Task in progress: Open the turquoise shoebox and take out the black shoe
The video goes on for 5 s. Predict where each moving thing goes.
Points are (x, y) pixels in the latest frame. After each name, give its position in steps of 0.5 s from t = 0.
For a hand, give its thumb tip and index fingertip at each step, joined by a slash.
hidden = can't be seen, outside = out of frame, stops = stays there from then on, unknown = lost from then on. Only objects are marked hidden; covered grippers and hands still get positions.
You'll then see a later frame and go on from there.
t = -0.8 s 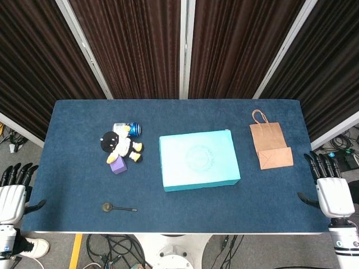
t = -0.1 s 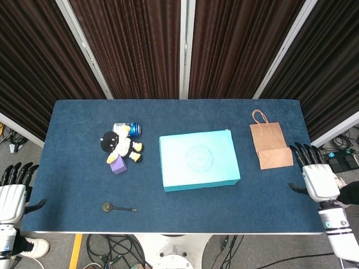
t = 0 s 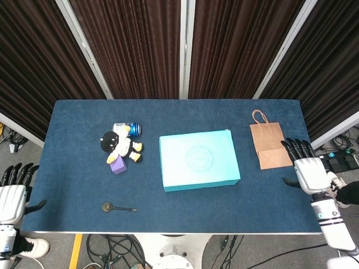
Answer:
turquoise shoebox: (199, 160) (199, 160) (187, 157) (183, 155) (183, 155) (183, 155) (183, 154) (184, 152) (186, 147) (193, 136) (201, 127)
left robot hand: (46, 200)/(39, 166) (42, 201)/(34, 166) (41, 203)/(33, 168) (38, 206)/(29, 171) (38, 207)/(29, 172) (38, 208)/(29, 173) (39, 209)/(30, 174) (40, 210)/(32, 175) stops
right robot hand: (283, 179)/(281, 142) (246, 168)/(238, 136) (222, 180)/(207, 151) (220, 183)/(204, 155) (228, 171)/(210, 146) (221, 171)/(206, 151) (218, 171)/(206, 157) (219, 166)/(212, 153) (225, 159)/(220, 141) (231, 146)/(233, 129) (239, 139)/(249, 121)

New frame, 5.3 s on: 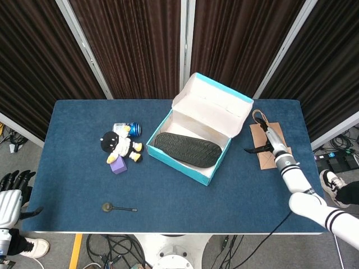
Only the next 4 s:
black shoe: (188, 150) (187, 152) (187, 152) (185, 152) (183, 148) (176, 146) (159, 158) (148, 181) (143, 173)
left robot hand: (43, 207)/(35, 173) (44, 206)/(36, 171) (40, 208)/(31, 173) (36, 209)/(27, 174) (36, 210)/(27, 175) (36, 210)/(26, 175) stops
right robot hand: (245, 150)/(255, 118) (243, 162)/(242, 129) (209, 143)/(191, 126) (194, 150)/(183, 135) (192, 152)/(184, 137) (185, 151)/(178, 136) (172, 160)/(163, 145) (160, 177)/(149, 164) (160, 166)/(146, 147)

